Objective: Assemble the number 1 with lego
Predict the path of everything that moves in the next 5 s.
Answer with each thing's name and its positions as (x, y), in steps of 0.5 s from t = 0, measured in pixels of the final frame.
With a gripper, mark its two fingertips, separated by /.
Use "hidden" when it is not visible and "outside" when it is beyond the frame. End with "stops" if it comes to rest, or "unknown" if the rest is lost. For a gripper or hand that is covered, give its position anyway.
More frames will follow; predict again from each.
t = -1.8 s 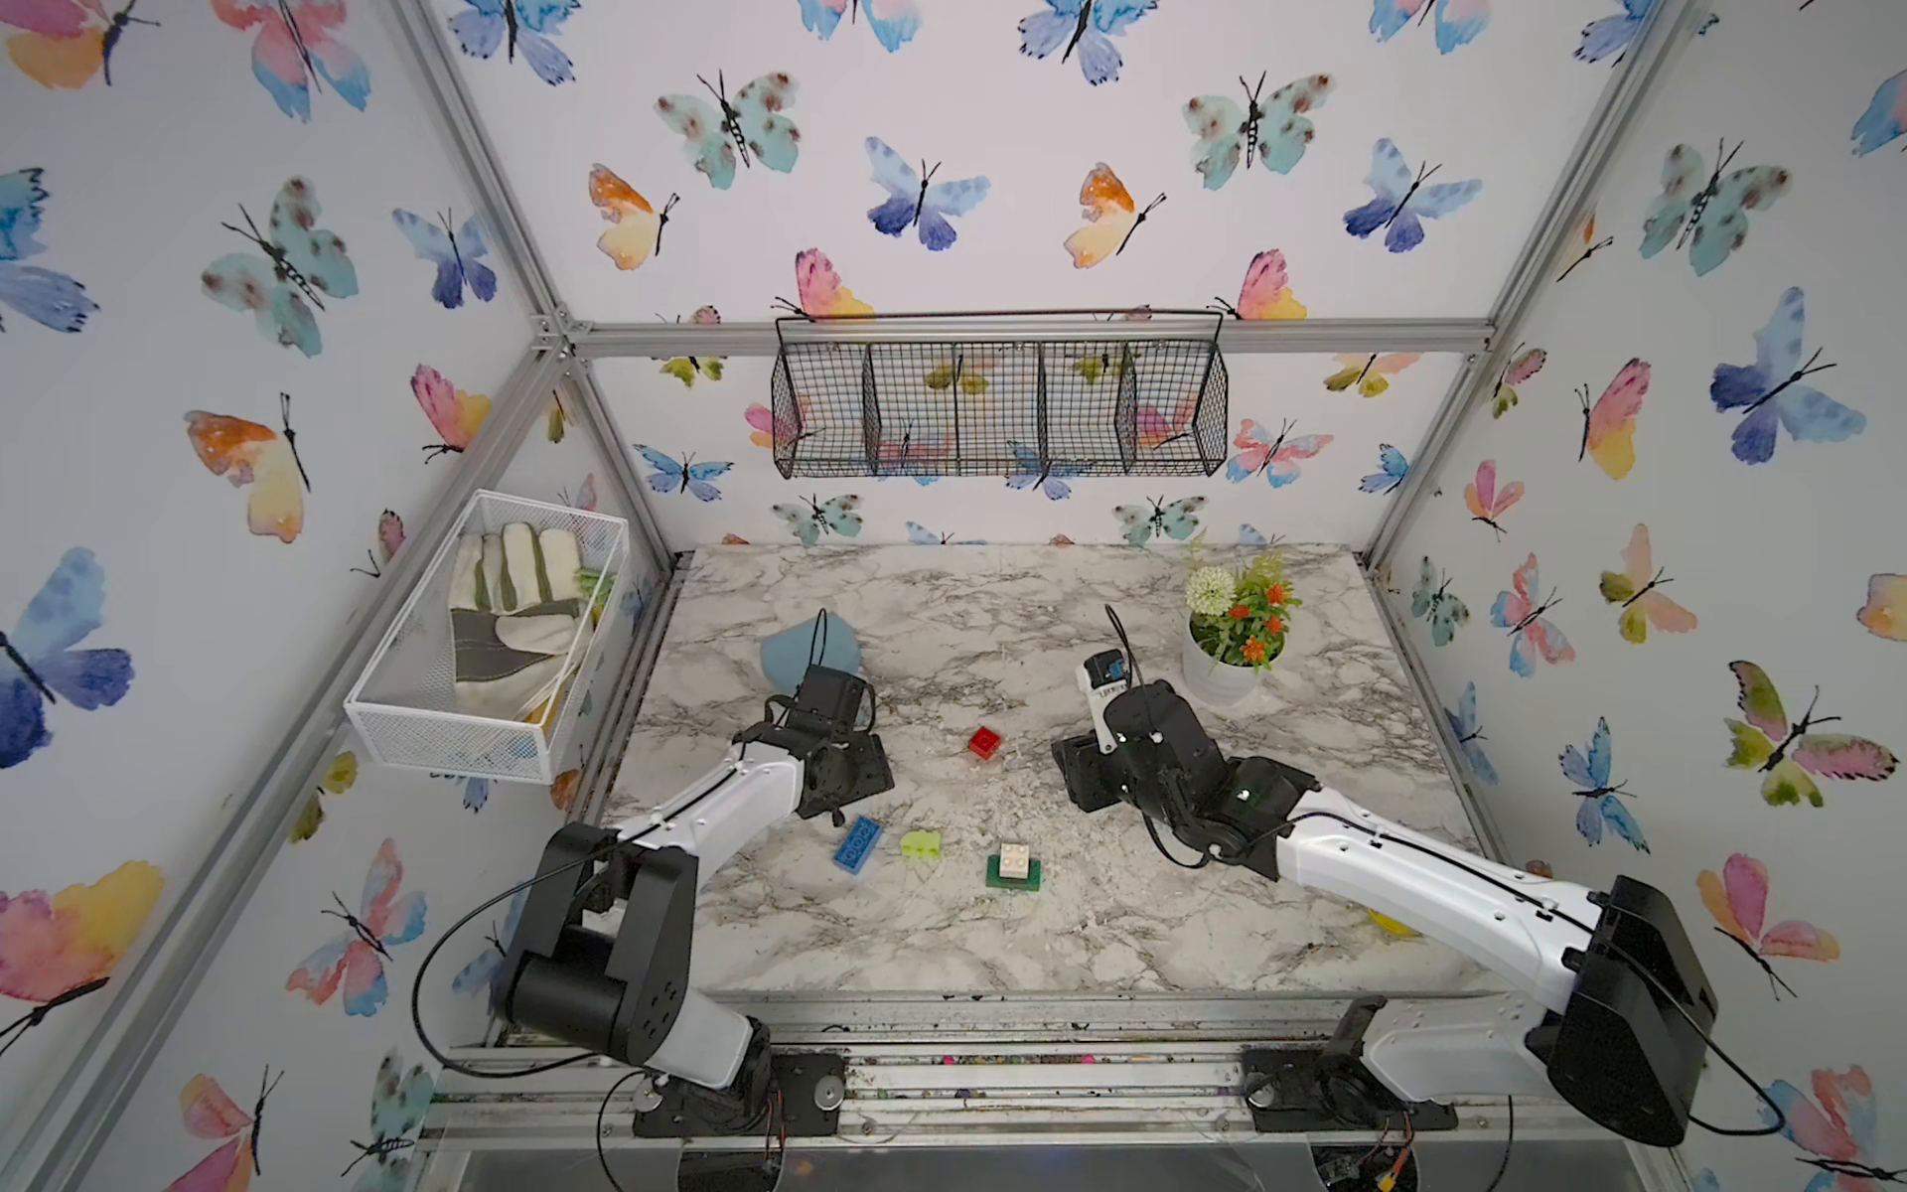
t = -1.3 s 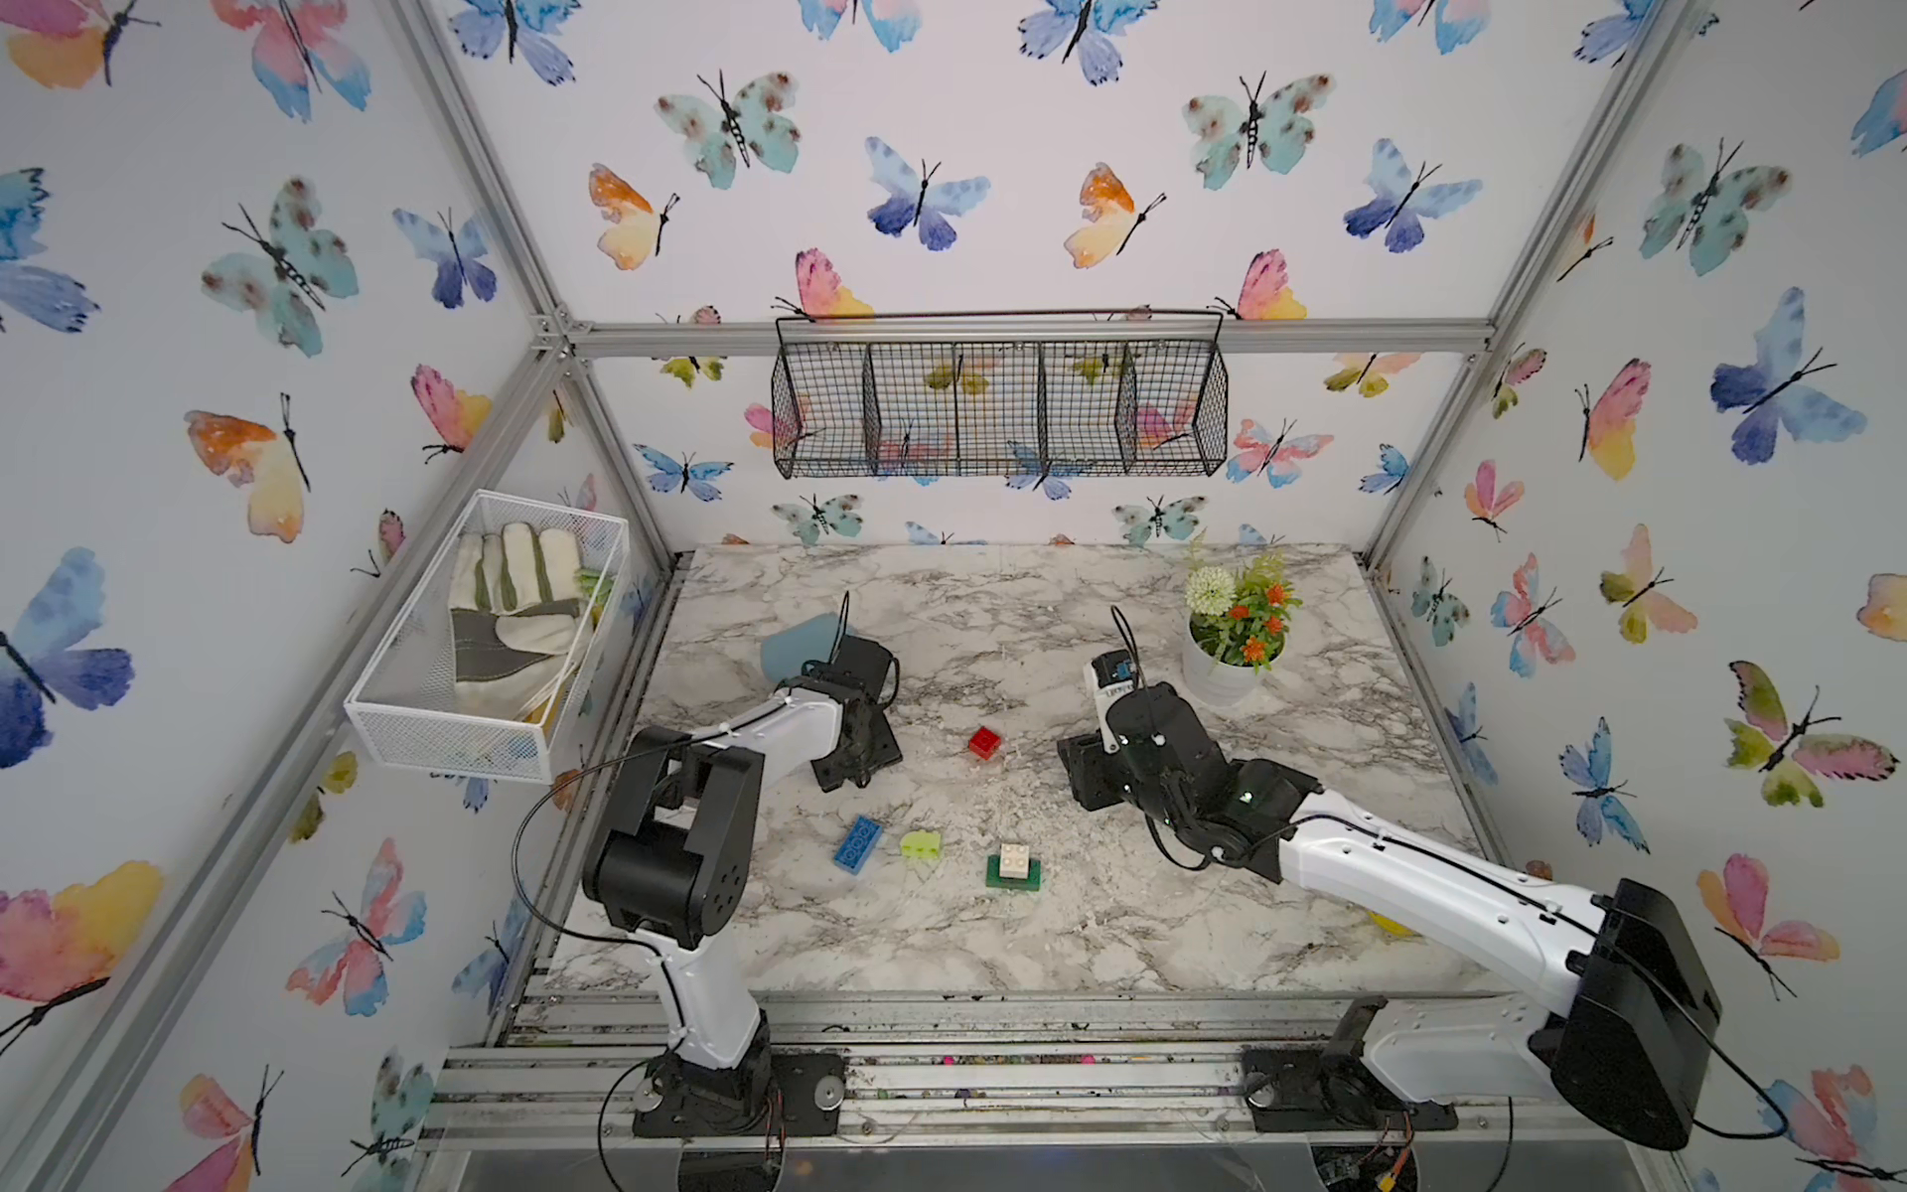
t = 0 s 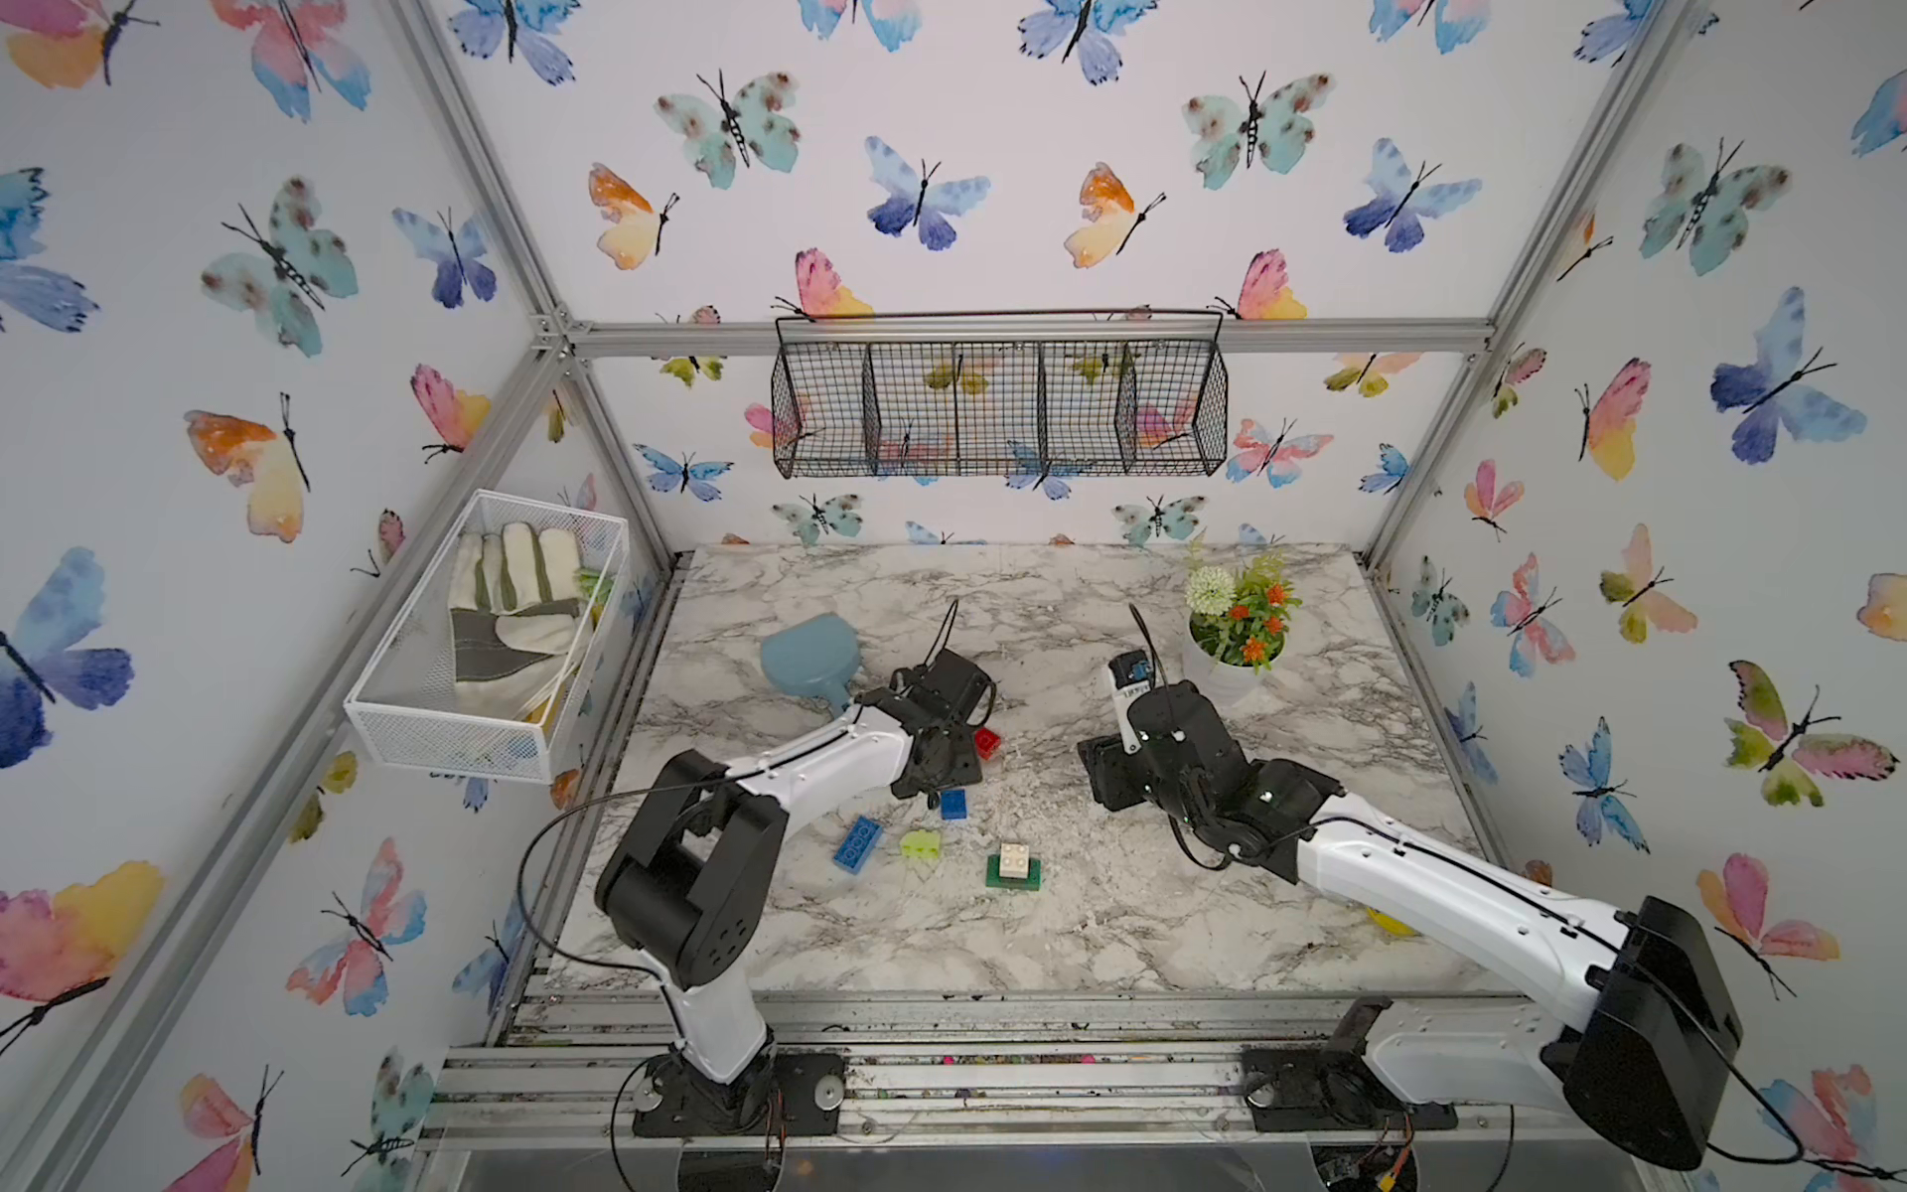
small blue lego brick: (953, 802) (953, 802) hidden hidden hidden hidden hidden (1020, 849) stops
robot's left gripper: (919, 775)/(962, 765) (799, 777)/(838, 746) (780, 799)/(818, 765) (780, 801)/(819, 768) (780, 801)/(818, 769) (785, 792)/(823, 762) (792, 781)/(833, 757) stops
robot's right gripper: (1081, 744)/(1122, 732) (960, 771)/(1005, 751) (928, 802)/(978, 783) (942, 797)/(967, 786) (941, 800)/(966, 788) (946, 793)/(966, 780) (993, 800)/(1003, 775) (1021, 868)/(1020, 841) stops

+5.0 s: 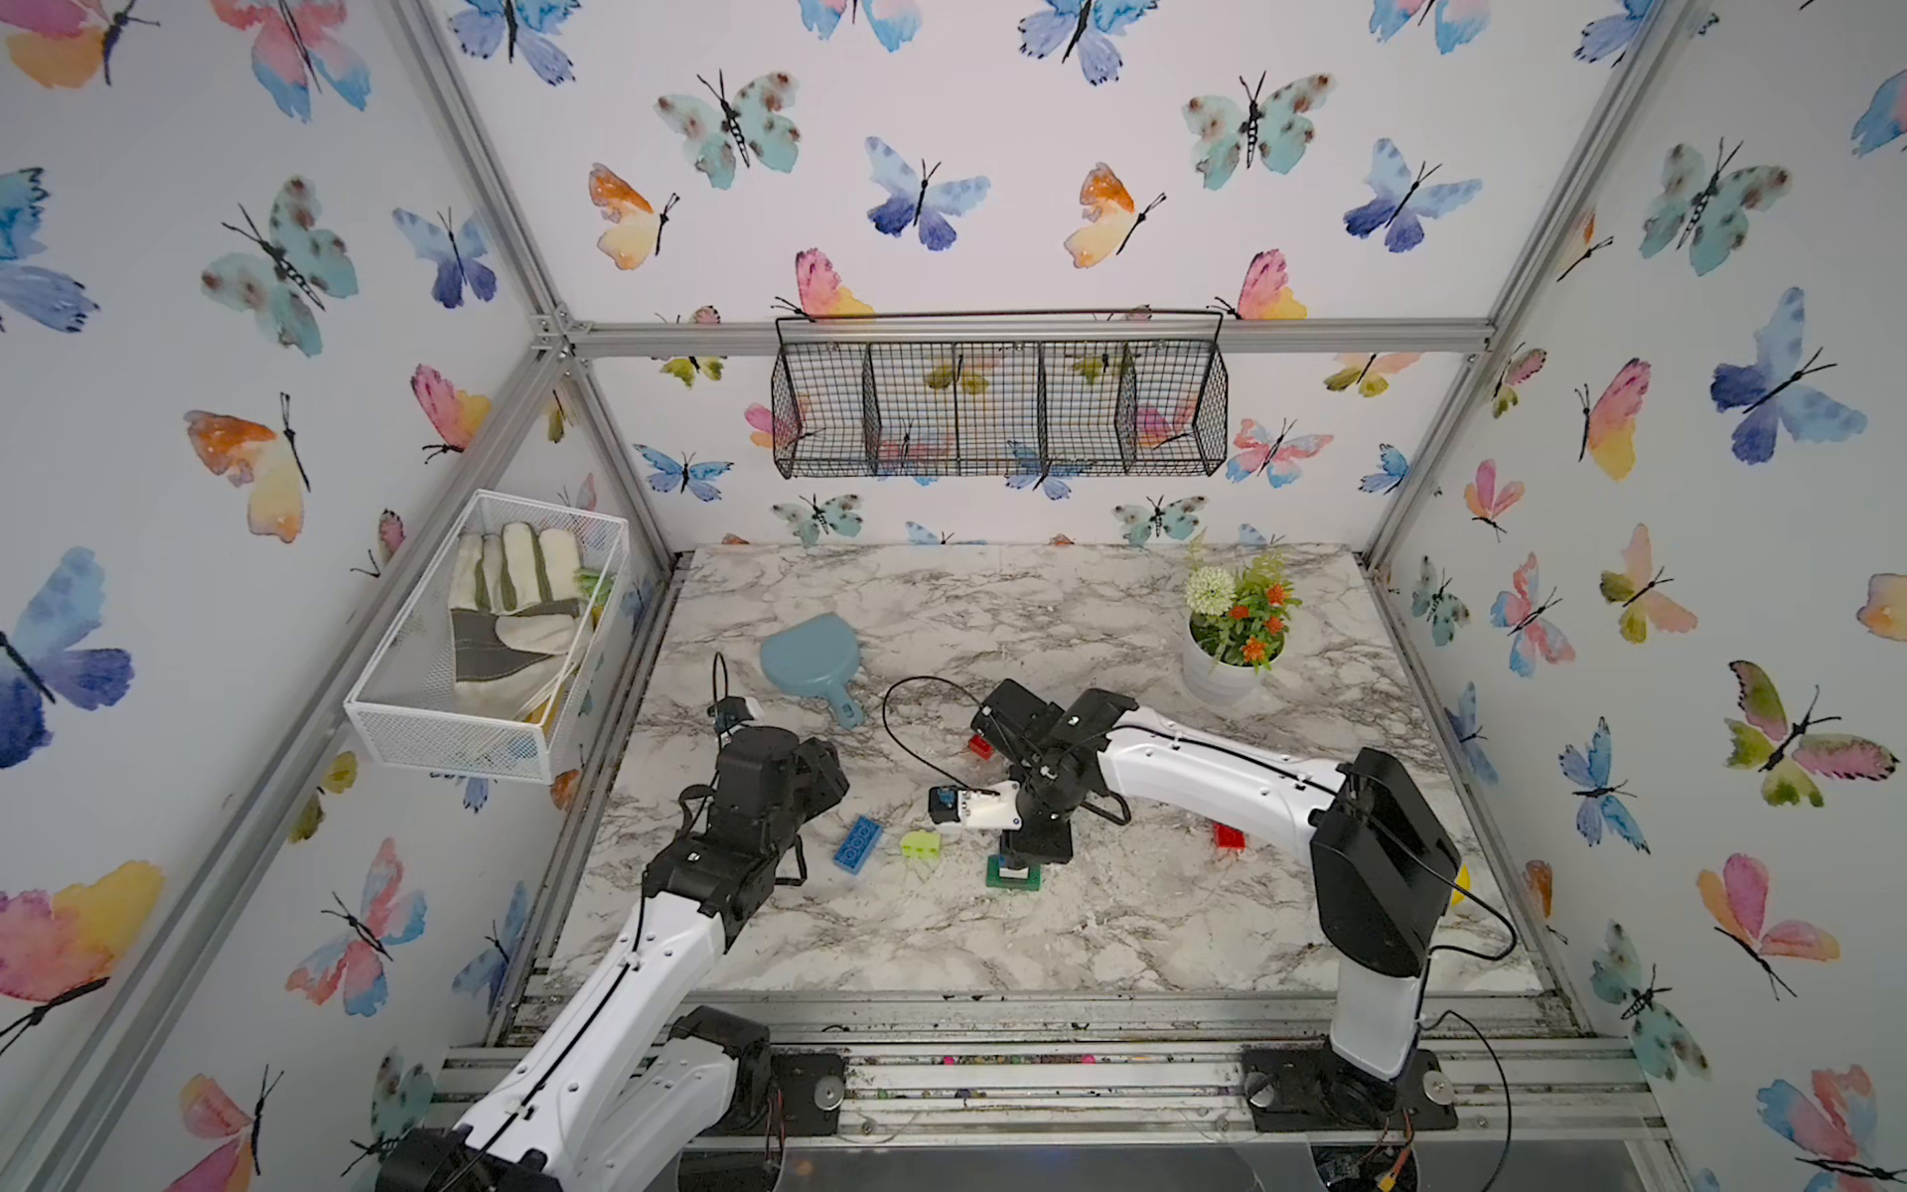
robot's left gripper: (789, 772)/(830, 748) (788, 771)/(829, 747) (789, 771)/(830, 747) (789, 771)/(830, 748) (788, 771)/(829, 748) (801, 762)/(853, 738) (941, 823)/(978, 815) (985, 863)/(1011, 857) (994, 858)/(1012, 854) (985, 844)/(1021, 837) (902, 807)/(946, 792)
robot's right gripper: (1008, 861)/(1007, 836) (1008, 861)/(1008, 836) (1005, 858)/(1005, 833) (1010, 861)/(1010, 835) (1013, 864)/(1013, 839) (992, 860)/(1001, 808) (1019, 820)/(1040, 813) (1010, 850)/(1027, 847) (1012, 850)/(1026, 849) (1015, 828)/(1045, 826) (1002, 768)/(1032, 754)

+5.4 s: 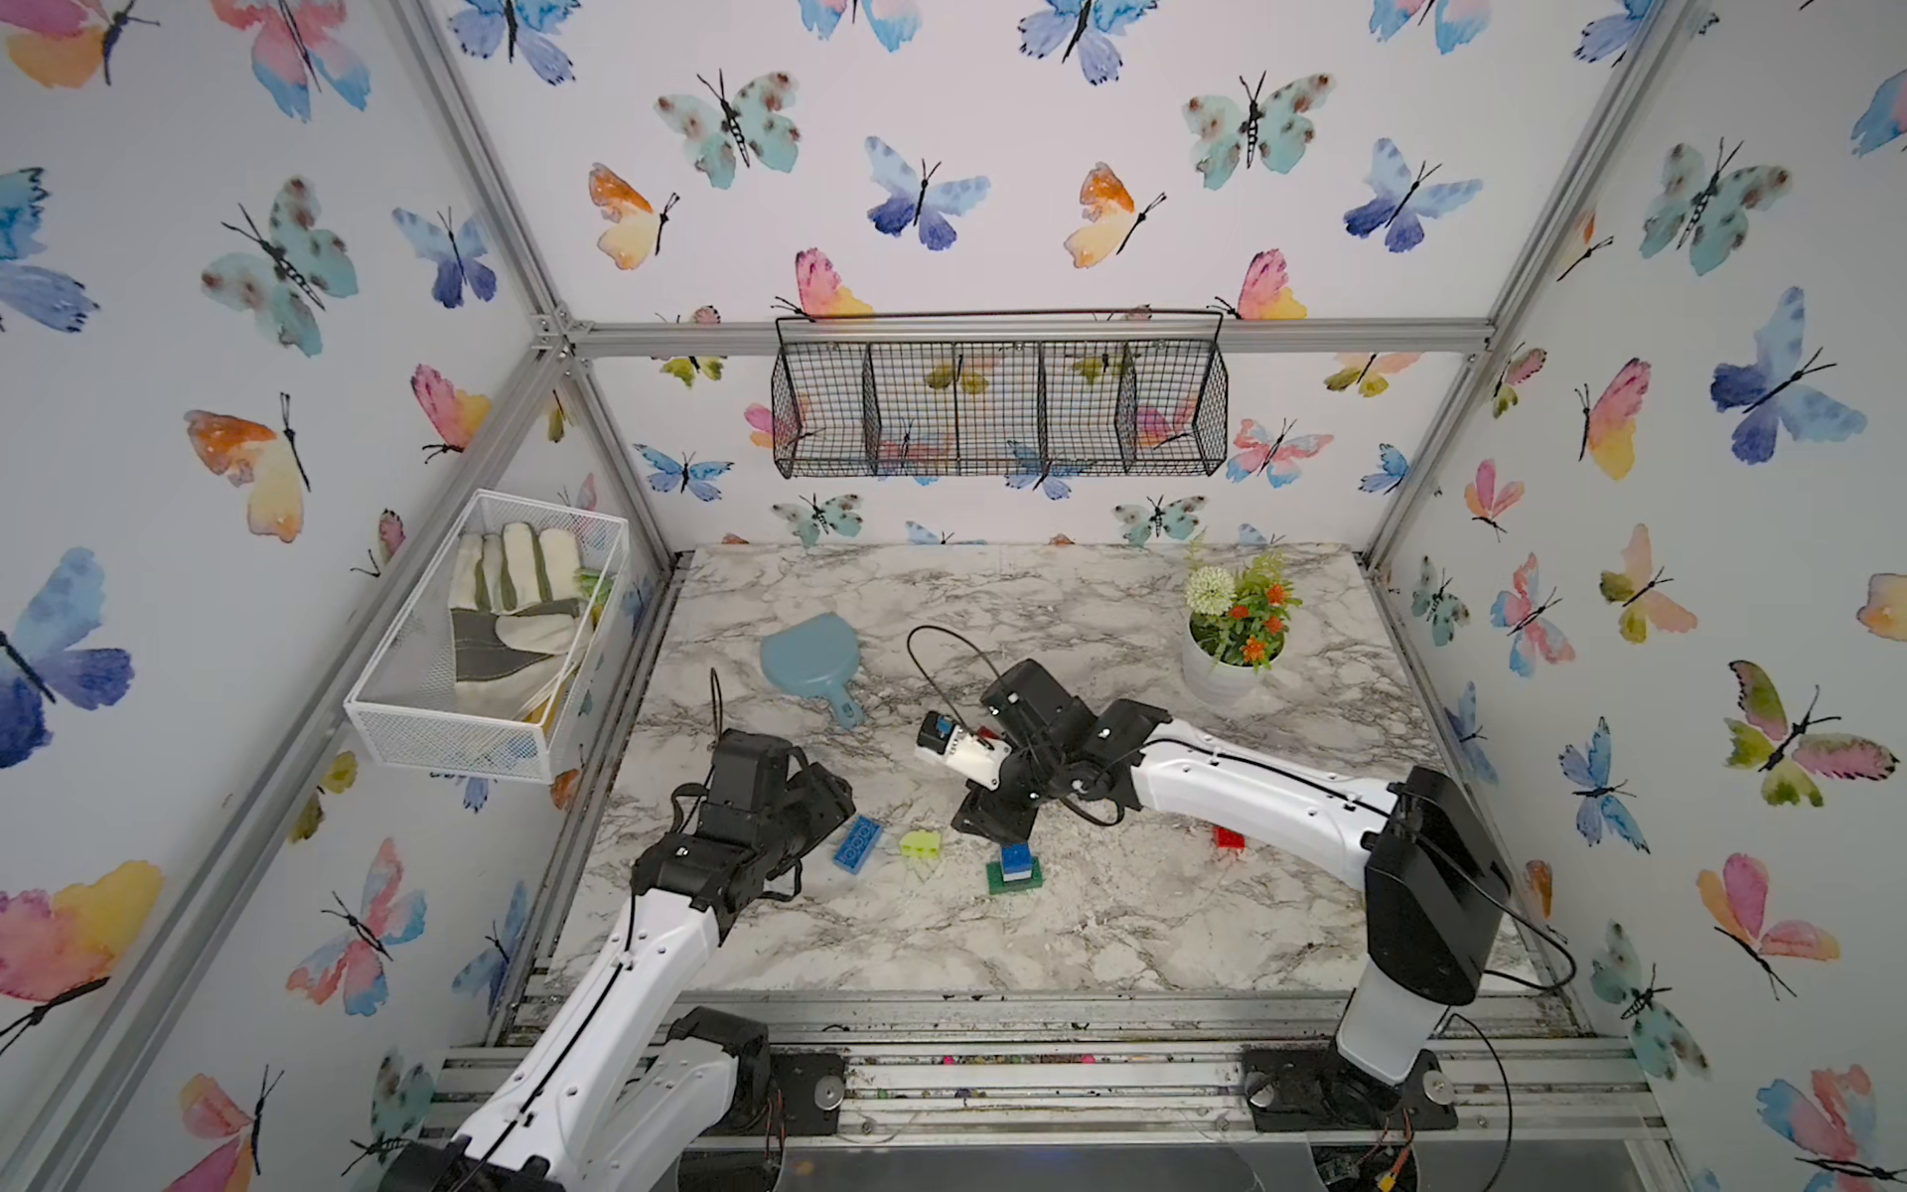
lime green lego brick: (921, 843) (921, 843) (921, 843) (921, 843) (927, 840) (932, 788) (930, 754) (927, 757) (918, 760) (944, 758) (960, 772)
robot's left gripper: (808, 824)/(849, 788) (787, 830)/(824, 790) (784, 832)/(821, 791) (781, 832)/(820, 792) (779, 820)/(818, 780) (881, 777)/(914, 763) (917, 770)/(935, 764) (923, 767)/(934, 762) (925, 757)/(941, 752) (927, 752)/(939, 753) (964, 763)/(966, 791)
robot's right gripper: (952, 822)/(967, 785) (918, 853)/(929, 813) (923, 862)/(931, 831) (917, 856)/(923, 832) (927, 850)/(931, 833) (942, 770)/(948, 750) (931, 766)/(937, 745) (930, 769)/(936, 748) (929, 770)/(933, 750) (934, 798)/(946, 749) (979, 828)/(987, 773)

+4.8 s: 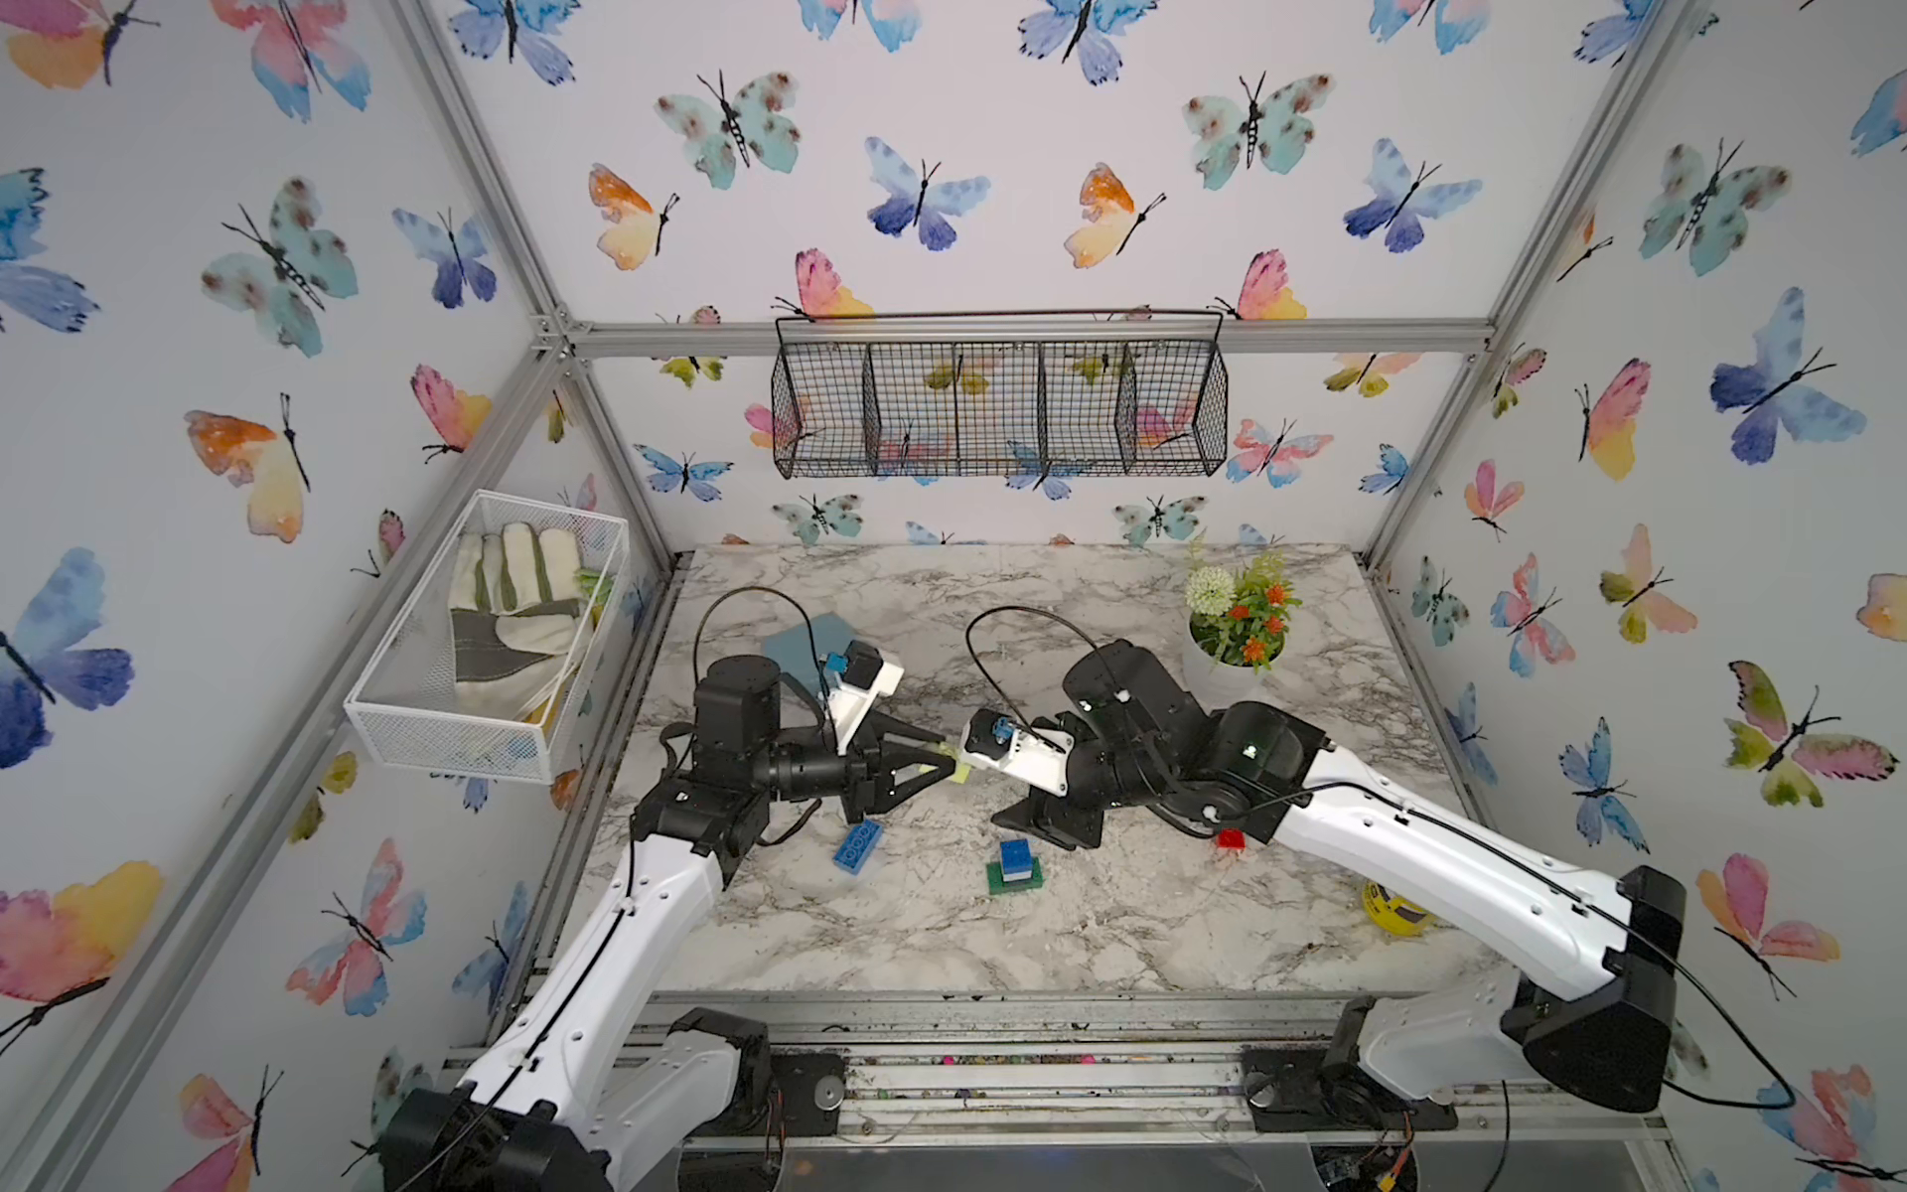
lime green lego brick: (959, 757) (961, 794) (965, 817) (971, 819) (986, 826) (1001, 840) stops
robot's left gripper: (944, 744)/(953, 763) (971, 796)/(968, 828) (972, 800)/(969, 835) (967, 763)/(969, 855) (872, 769)/(925, 808) (904, 834)/(951, 813) (938, 862)/(974, 841) (954, 860)/(987, 842) stops
robot's right gripper: (991, 819)/(1003, 765) (977, 851)/(977, 800) (973, 848)/(972, 814) (969, 848)/(969, 815) (1021, 835)/(1017, 804) (1016, 849)/(1009, 821) stops

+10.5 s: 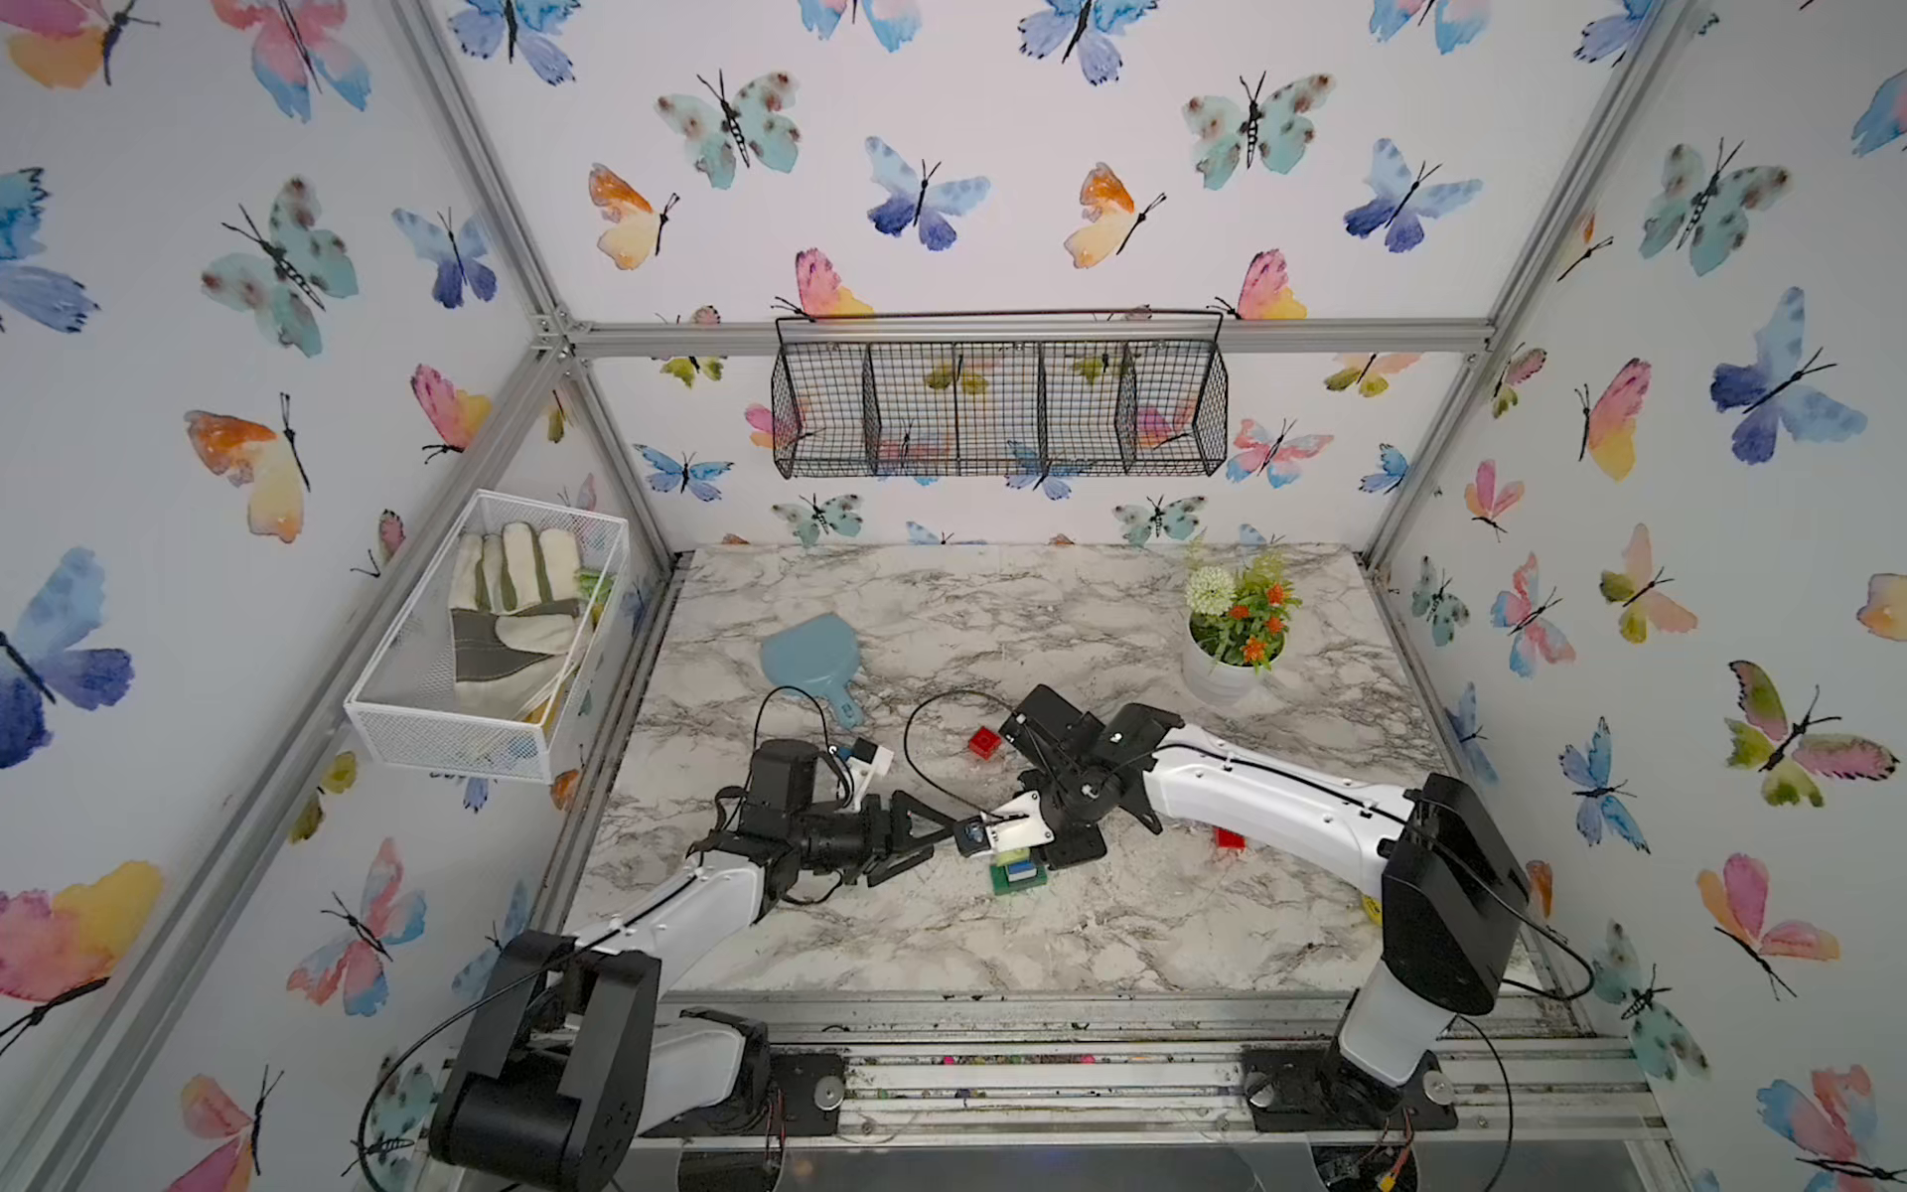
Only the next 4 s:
robot's left gripper: (933, 849)/(955, 826) (933, 850)/(955, 827) (932, 848)/(954, 825) (930, 849)/(954, 825) (954, 858)/(984, 836) (980, 861)/(1011, 841) (991, 859)/(1017, 841) stops
robot's right gripper: (1030, 854)/(1022, 827) (1029, 855)/(1021, 828) (1035, 870)/(1022, 827) (1029, 865)/(1020, 795) (1039, 800)/(1069, 787) (1027, 830)/(1050, 827) (1030, 843)/(1047, 841) stops

